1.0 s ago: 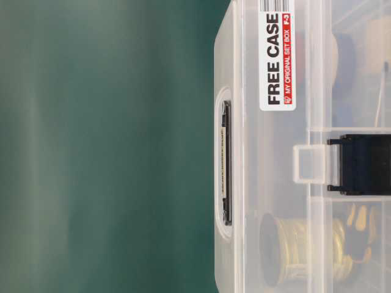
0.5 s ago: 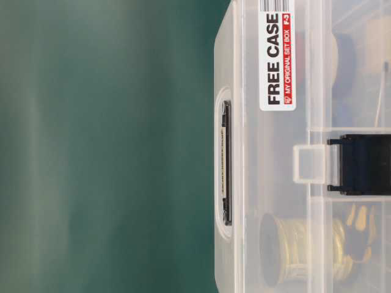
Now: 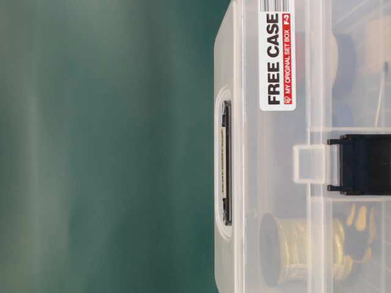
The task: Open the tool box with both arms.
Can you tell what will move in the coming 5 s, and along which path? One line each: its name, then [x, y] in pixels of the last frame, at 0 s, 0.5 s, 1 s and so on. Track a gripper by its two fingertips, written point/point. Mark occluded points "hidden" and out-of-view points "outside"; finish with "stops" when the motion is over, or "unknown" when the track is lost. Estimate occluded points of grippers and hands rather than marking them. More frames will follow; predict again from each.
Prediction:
translucent plastic tool box lid: [266, 153] [266, 153] [266, 153] [252, 153] [234, 154] [219, 154] [207, 156] [195, 157] [190, 158] [192, 159] [196, 159]
right gripper: outside outside outside outside outside outside outside [173, 20]/[183, 16] [168, 24]/[178, 22] [168, 33]/[177, 31] [173, 40]/[182, 38]

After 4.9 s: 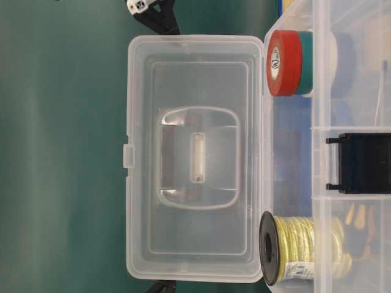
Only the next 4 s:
translucent plastic tool box lid: [195, 159] [201, 159] [208, 159] [213, 159] stops

